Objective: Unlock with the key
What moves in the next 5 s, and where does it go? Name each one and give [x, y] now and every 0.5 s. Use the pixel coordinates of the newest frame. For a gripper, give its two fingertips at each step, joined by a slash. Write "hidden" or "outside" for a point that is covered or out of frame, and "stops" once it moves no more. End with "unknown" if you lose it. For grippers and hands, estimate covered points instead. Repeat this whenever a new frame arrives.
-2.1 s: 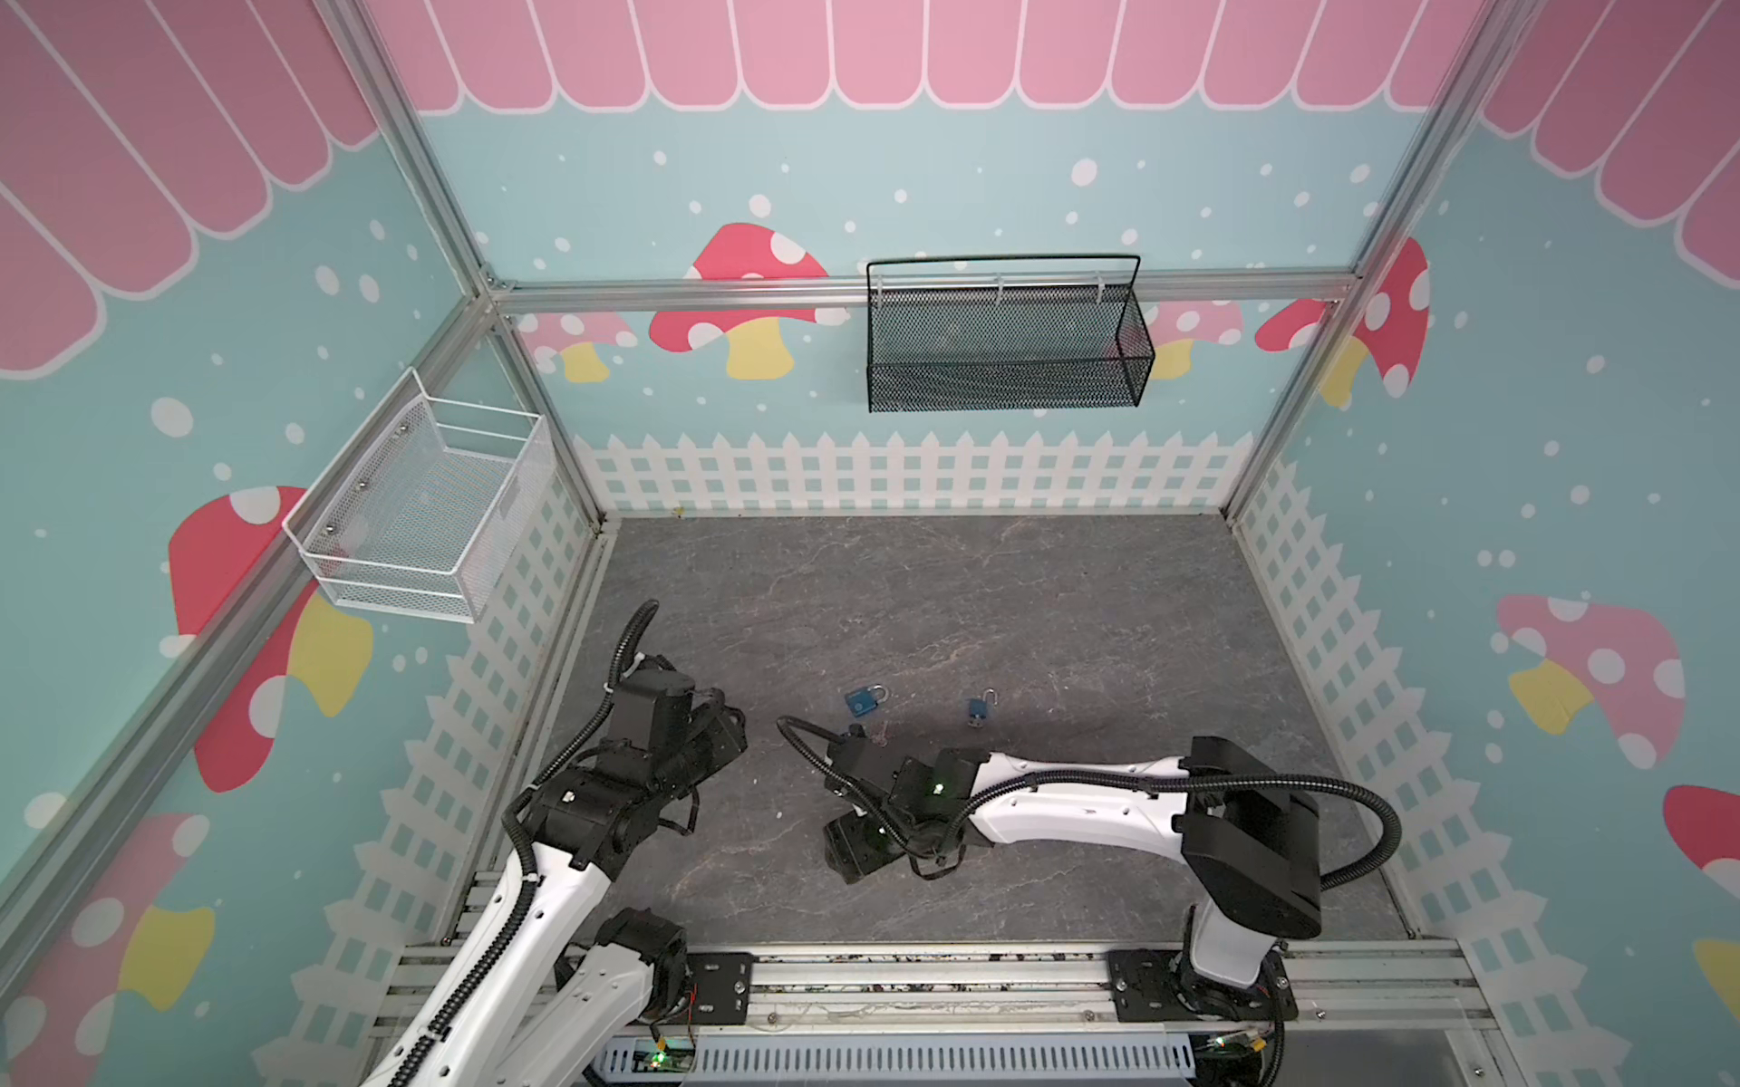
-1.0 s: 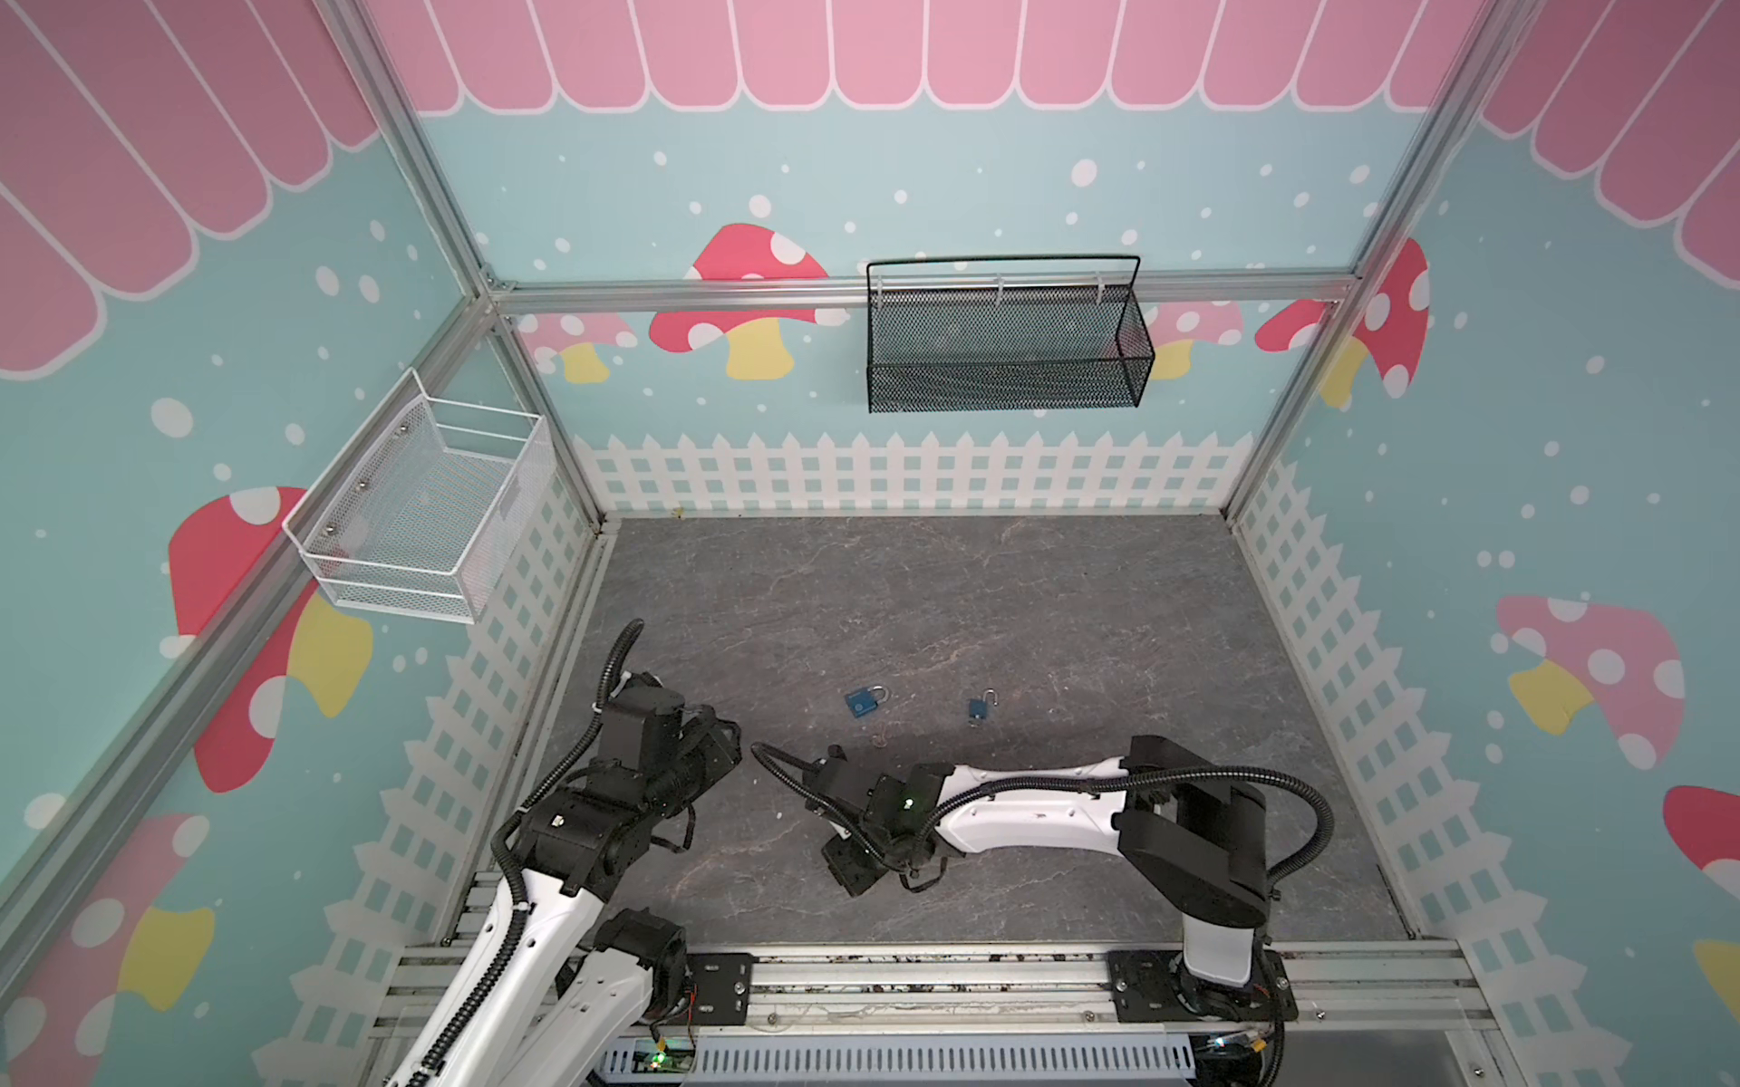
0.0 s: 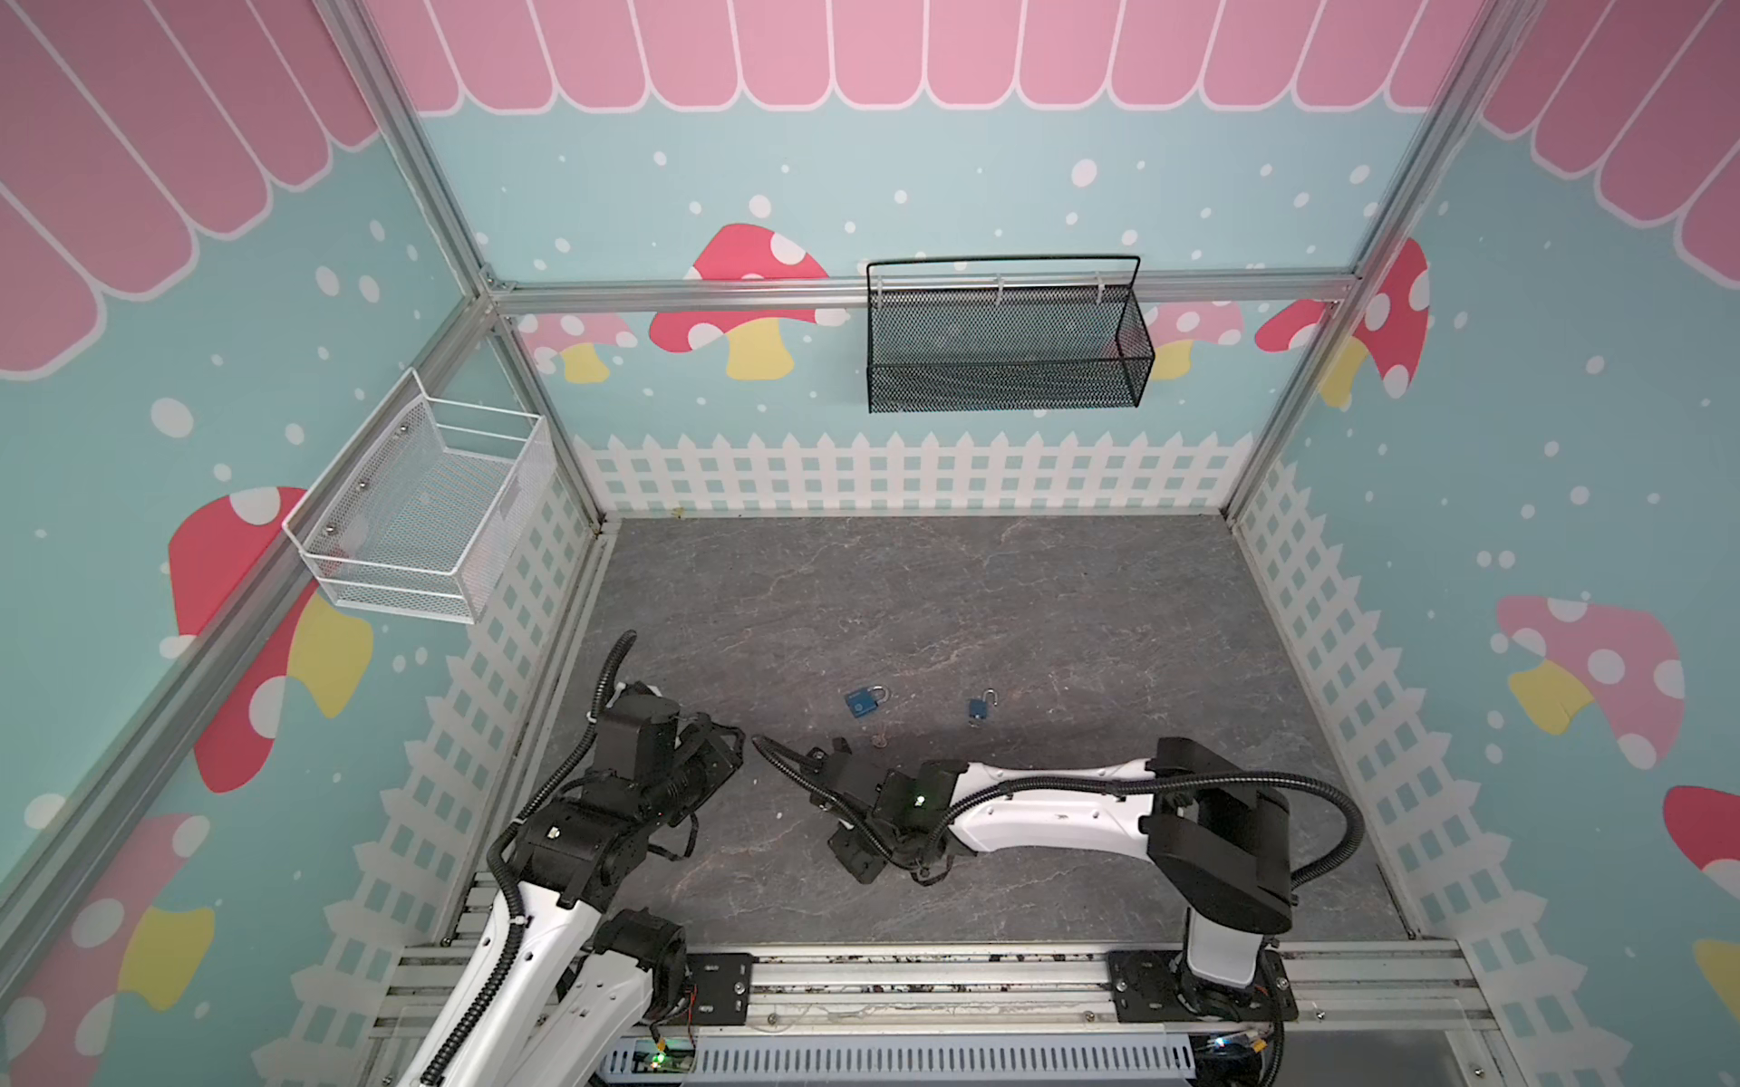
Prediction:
small silver key: hidden hidden [867, 731] hidden hidden hidden hidden [873, 638] [898, 610] stops
robot's left gripper: [719, 756]/[740, 735] [758, 749]/[773, 721] [815, 729]/[828, 701] [848, 710]/[861, 684] [868, 698]/[877, 685] [873, 695]/[873, 695] [869, 684]/[869, 684] [874, 600]/[874, 600] [908, 571]/[909, 571] stops
robot's right gripper: [849, 838]/[851, 837] [860, 788]/[861, 787] [873, 740]/[874, 738] [870, 733]/[871, 731] [871, 728]/[871, 726] [872, 726]/[872, 724] [869, 738]/[880, 695] [907, 692]/[938, 637] [924, 620]/[931, 610] [912, 607]/[913, 606] [907, 605]/[907, 604]

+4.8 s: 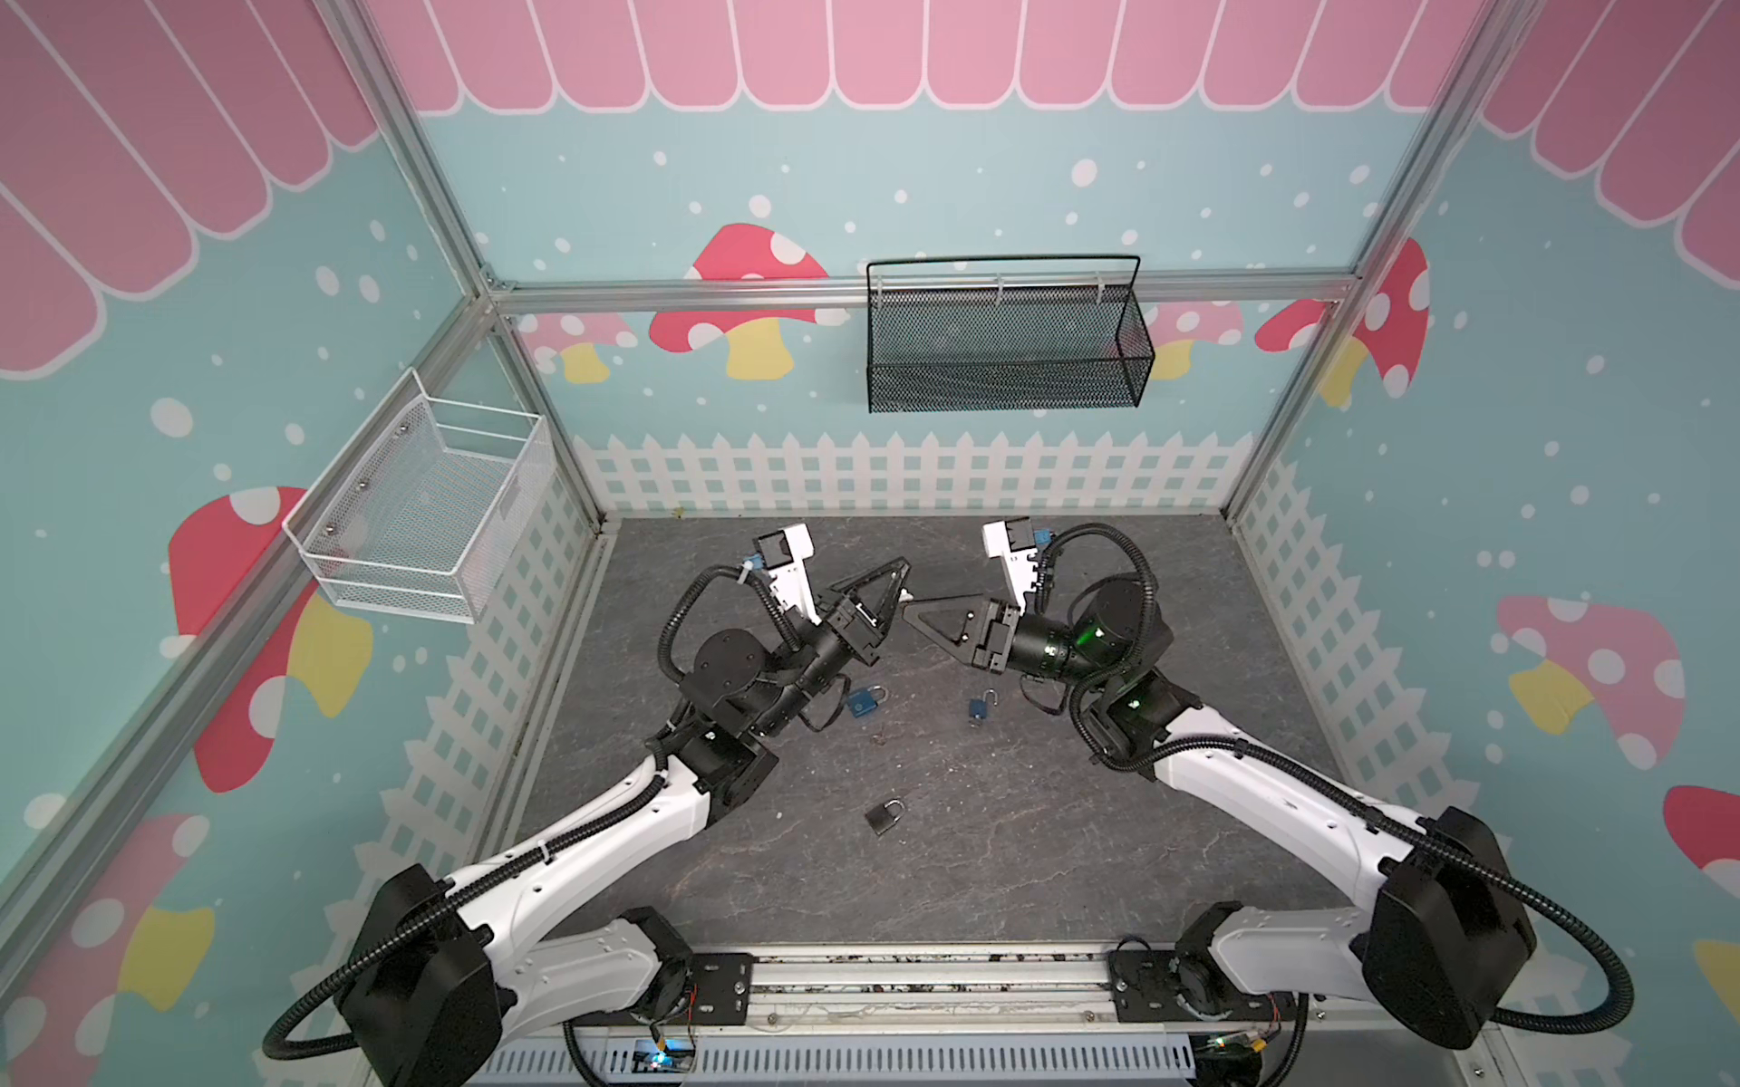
small silver key: [905, 601] [904, 601] [903, 601] [908, 595] hidden [881, 557] stops
robot's left gripper: [907, 564]/[907, 564] [907, 562]/[907, 562] [905, 562]/[905, 562] [896, 570]/[912, 569] [822, 568]/[844, 547] [850, 585]/[861, 559] [864, 570]/[869, 549] [874, 565]/[875, 560] [876, 564]/[876, 564] [871, 538]/[871, 537] [886, 543]/[886, 543]
robot's right gripper: [906, 610]/[907, 608] [906, 602]/[906, 601] [904, 601]/[904, 601] [910, 593]/[910, 593] [912, 586]/[913, 585] [907, 568]/[908, 567] [891, 577]/[892, 575] [886, 579]/[887, 578] [887, 579]/[889, 577] [881, 588]/[902, 556] [928, 569]/[949, 544]

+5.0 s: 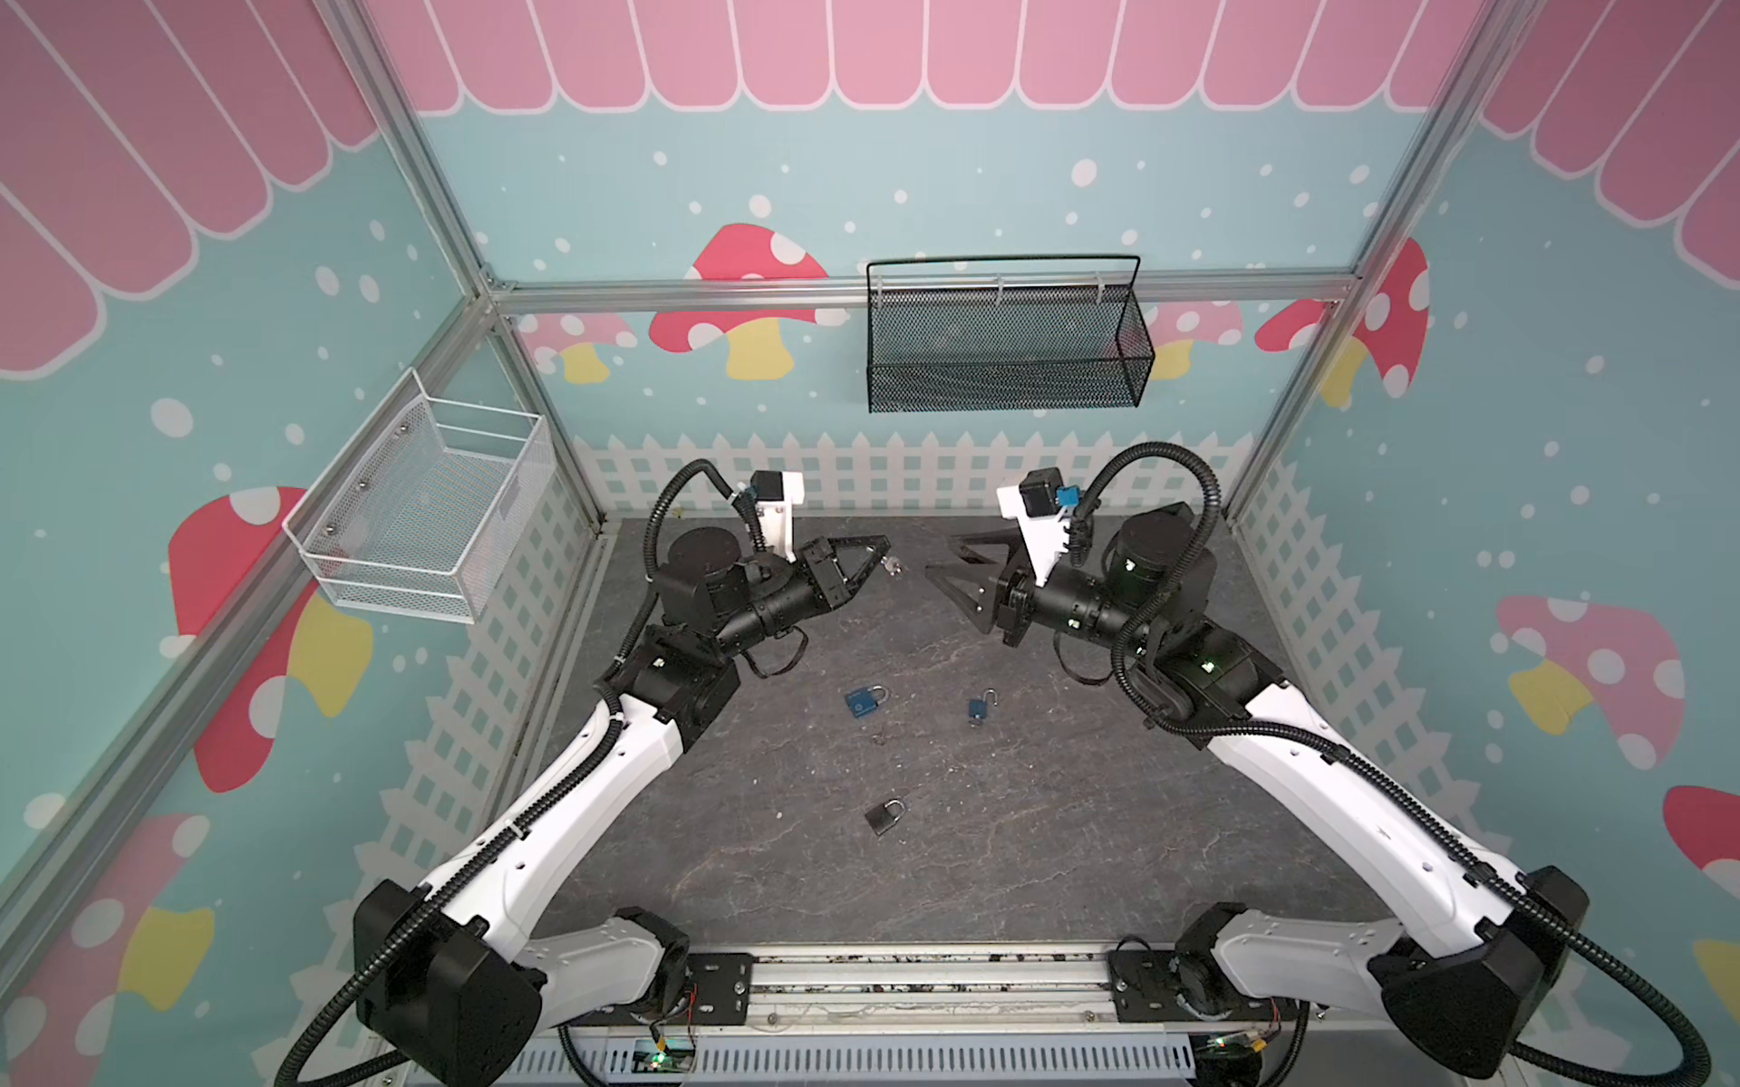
small silver key: [892, 565] [913, 563] [918, 563] [922, 563] [922, 567] [925, 579] [954, 659] [982, 740] [998, 769] stops
robot's left gripper: [886, 543]/[886, 543] [910, 543]/[910, 543] [922, 550]/[922, 550] [926, 553]/[926, 553] [926, 553]/[926, 553] [924, 553]/[926, 554] [887, 625]/[912, 619] [873, 767]/[912, 768] [875, 805]/[916, 812] [890, 817]/[931, 824] [890, 828]/[931, 834]
robot's right gripper: [928, 569]/[949, 544] [919, 600]/[924, 597] [922, 577]/[924, 576] [927, 565]/[929, 563] [928, 566]/[928, 566] [930, 567]/[930, 567] [973, 644]/[973, 644] [992, 760]/[993, 760] stops

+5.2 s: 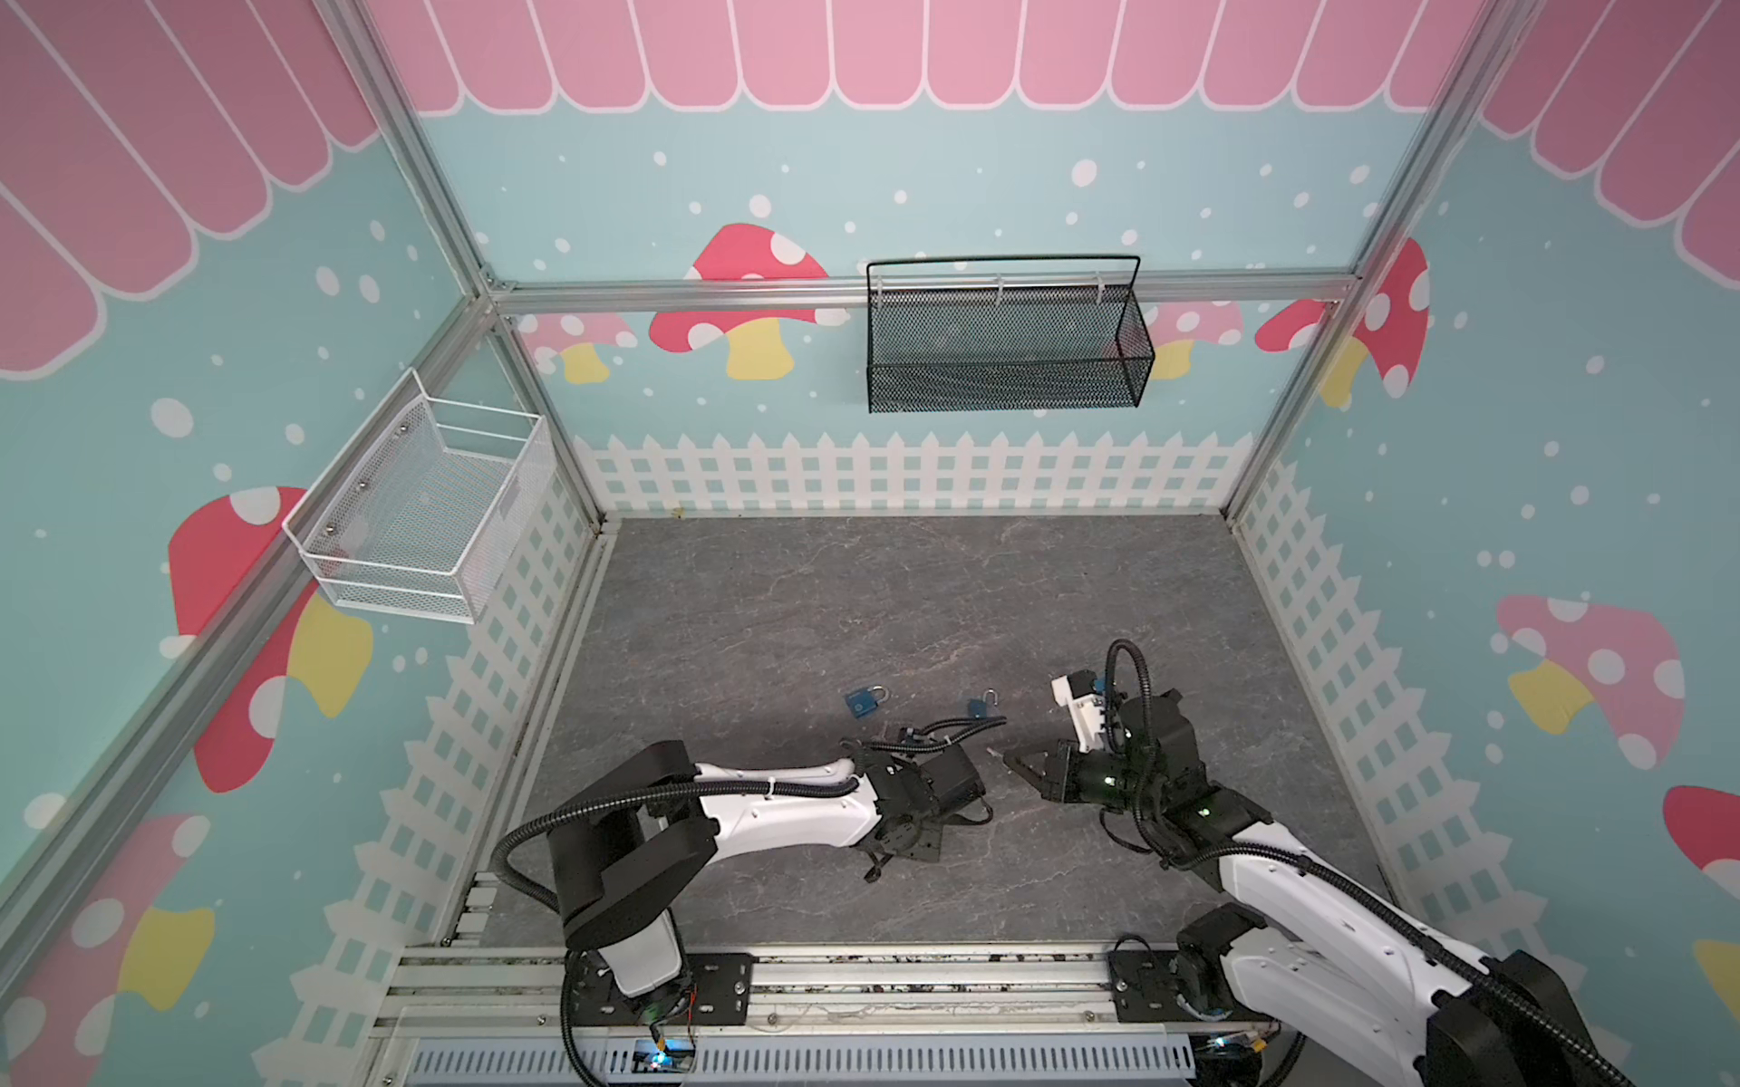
small silver key: [1006, 764] [1003, 766] [1001, 769] [984, 778] [935, 770] [895, 758] [885, 755] stops
black padlock: hidden hidden hidden [924, 750] [900, 750] [884, 750] [877, 749] stops
robot's left gripper: [886, 831]/[926, 837] [888, 829]/[918, 833] [893, 830]/[912, 831] [876, 786]/[893, 779] [867, 751]/[876, 736] stops
robot's right gripper: [1005, 757]/[1006, 757] [1005, 760]/[1006, 760] [1004, 763]/[1005, 763] [997, 771]/[998, 771] [946, 774]/[947, 773] [906, 760]/[908, 760] [898, 758]/[899, 758] [895, 761]/[897, 761] [891, 749]/[893, 748] stops

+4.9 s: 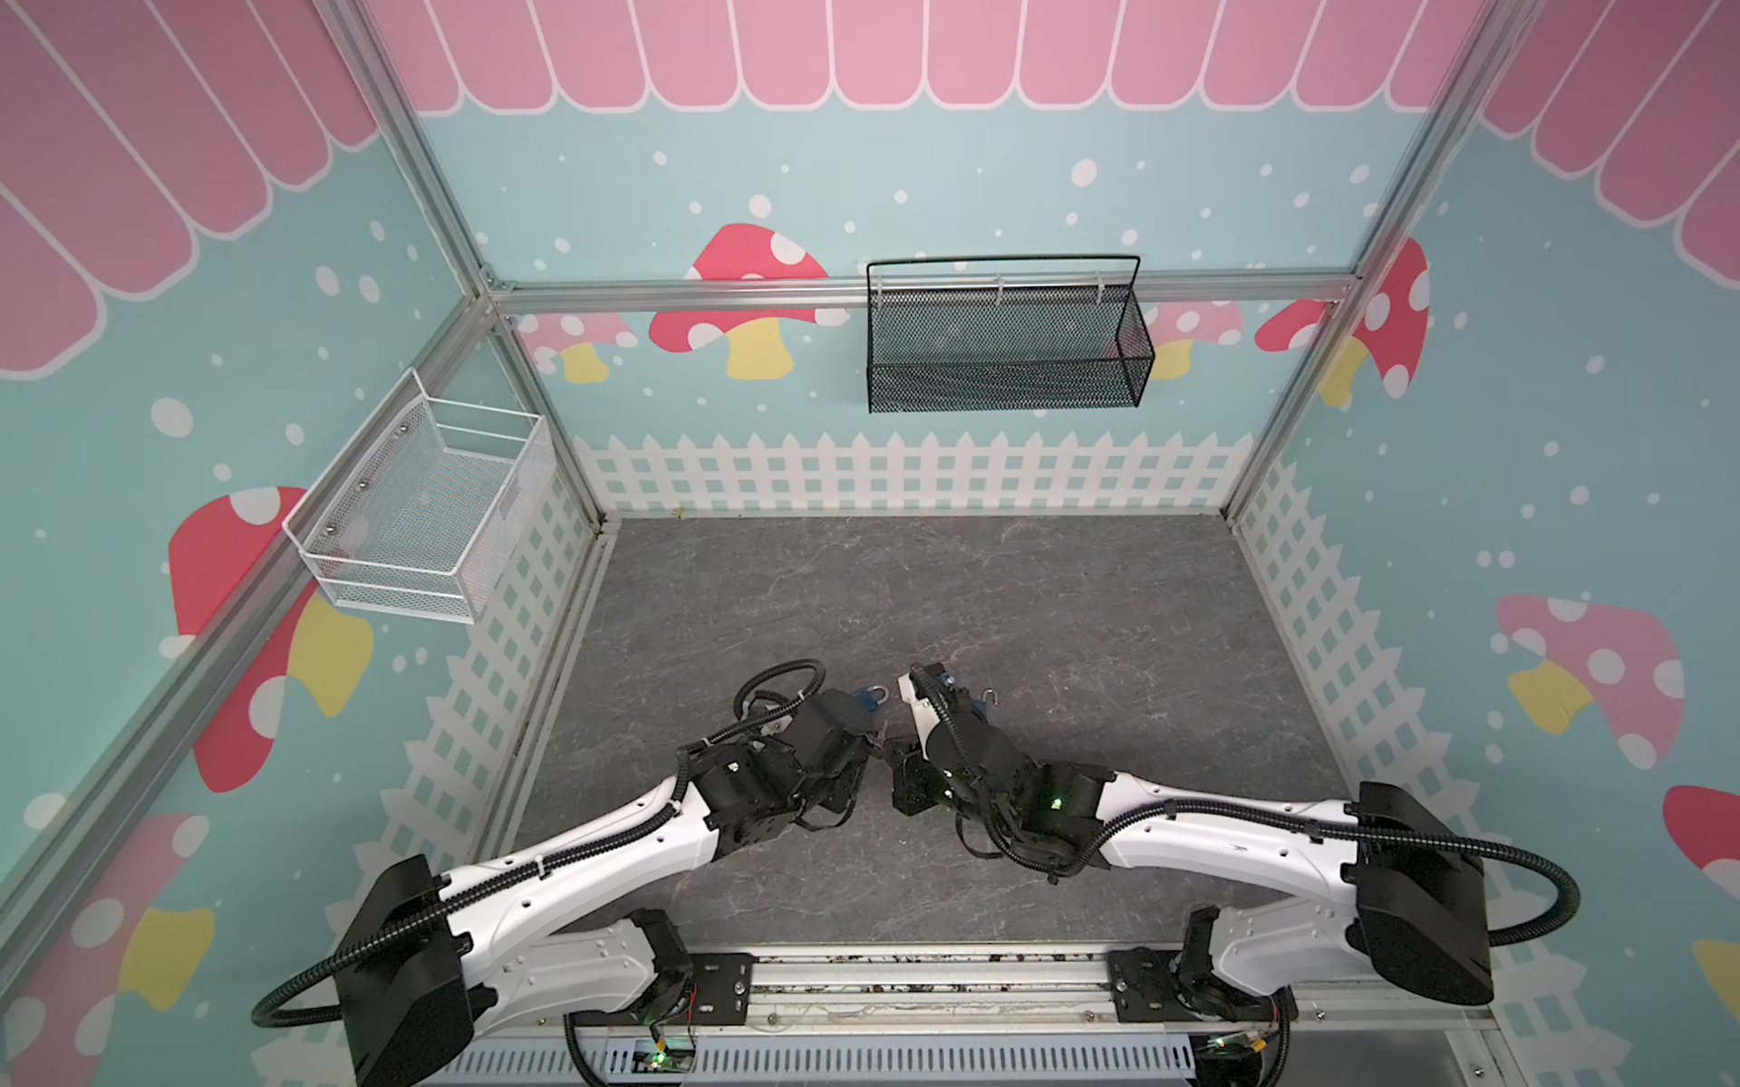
black padlock: [870, 742] [870, 740] [868, 733] [869, 724] [870, 723] [870, 720] [870, 720] [870, 712] [867, 692] [861, 678] [845, 674]
robot's left gripper: [865, 746]/[870, 729] [873, 746]/[877, 728] [870, 744]/[873, 727] [878, 727]/[881, 710] [875, 729]/[879, 712] [873, 728]/[877, 711] [871, 730]/[875, 713] [869, 722]/[873, 705] [873, 700]/[875, 684] [878, 689]/[879, 674] [836, 679]/[843, 666]
robot's right gripper: [882, 748]/[883, 747] [880, 740]/[882, 740] [877, 738]/[882, 737] [873, 734]/[894, 727] [880, 737]/[902, 729] [880, 730]/[896, 724] [883, 729]/[887, 728] [880, 721]/[882, 721] [884, 700]/[885, 700] [892, 691]/[893, 691] [913, 689]/[935, 692]

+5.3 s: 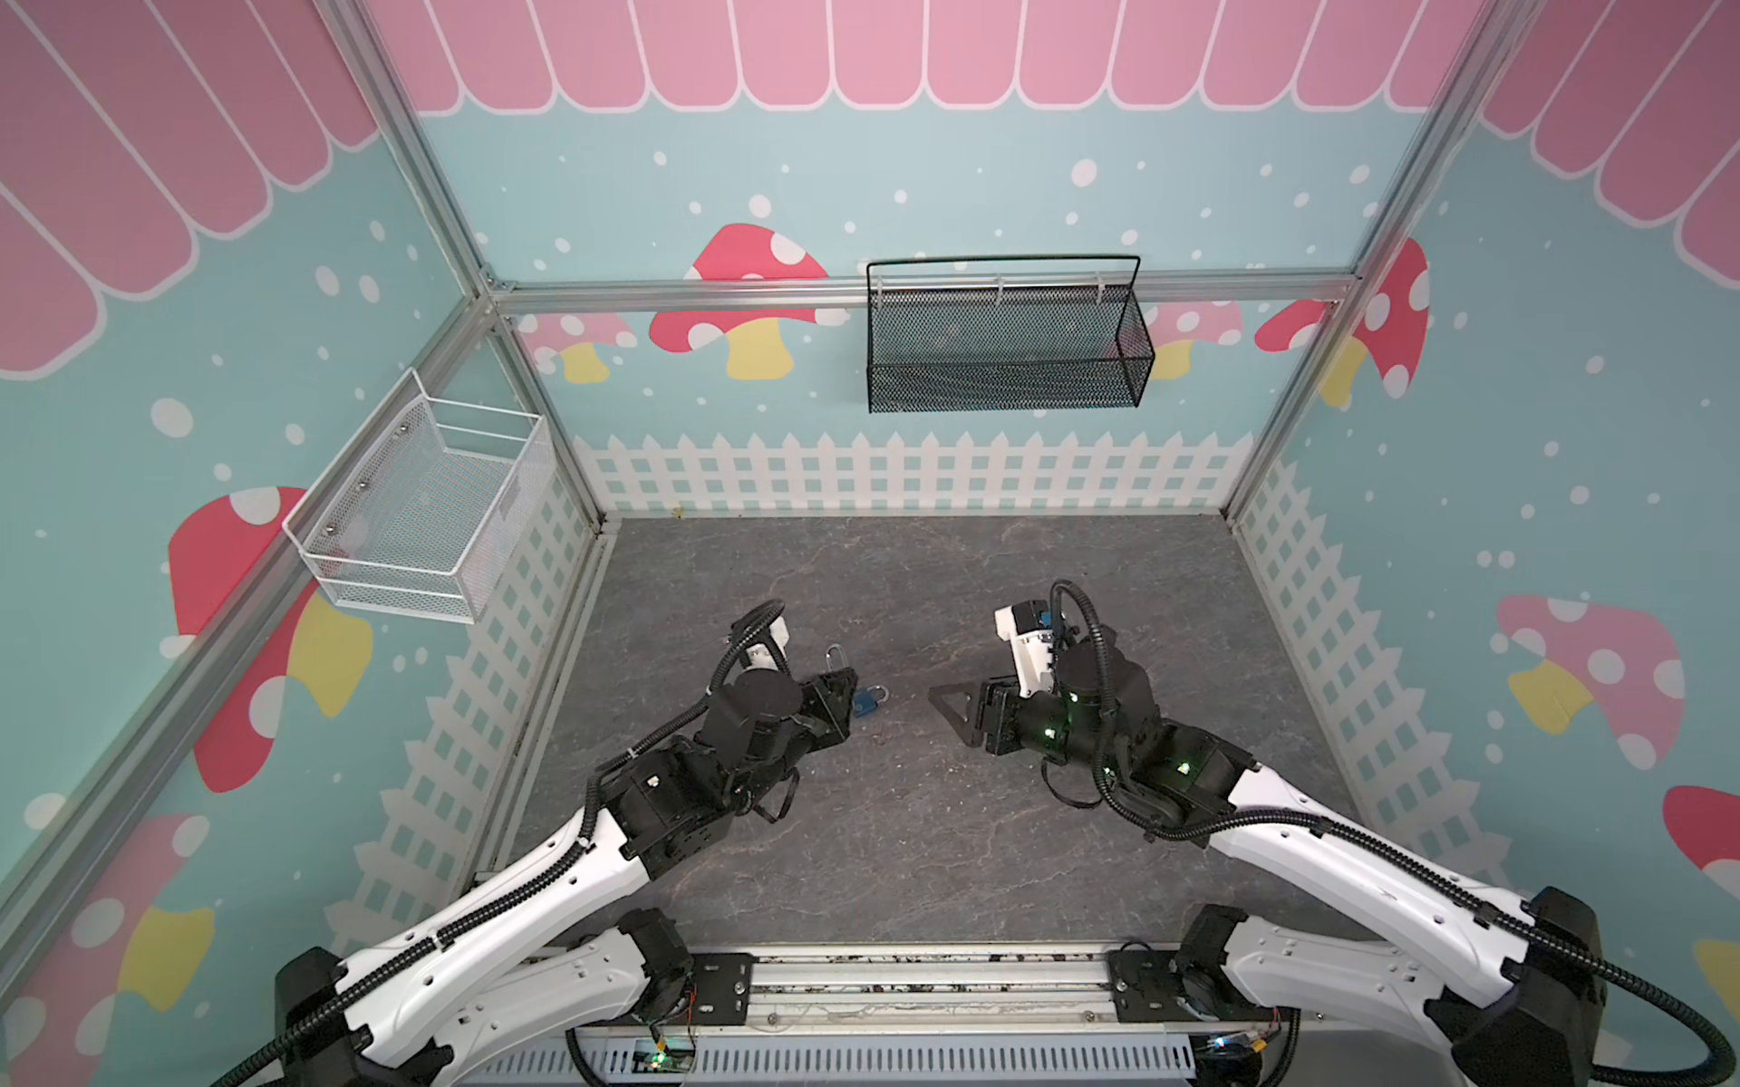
black padlock: [835, 671] [873, 671] [889, 670] [891, 669] [896, 668] [900, 665] [905, 659] [914, 654] [924, 649] [931, 633] [935, 617]
robot's left gripper: [836, 682]/[850, 678] [874, 682]/[889, 690] [881, 676]/[896, 685] [882, 675]/[897, 684] [888, 672]/[902, 681] [889, 673]/[903, 682] [891, 666]/[906, 675] [897, 665]/[911, 674] [907, 654]/[921, 664] [908, 637]/[924, 644] [917, 625]/[934, 625]
robot's right gripper: [932, 693]/[965, 688] [922, 678]/[962, 664] [897, 647]/[941, 629] [892, 640]/[938, 615] [902, 637]/[950, 607] [910, 642]/[956, 613] [928, 657]/[972, 628] [948, 641]/[993, 618] [939, 649]/[979, 626] [963, 627]/[1009, 607] [991, 593]/[1058, 584]

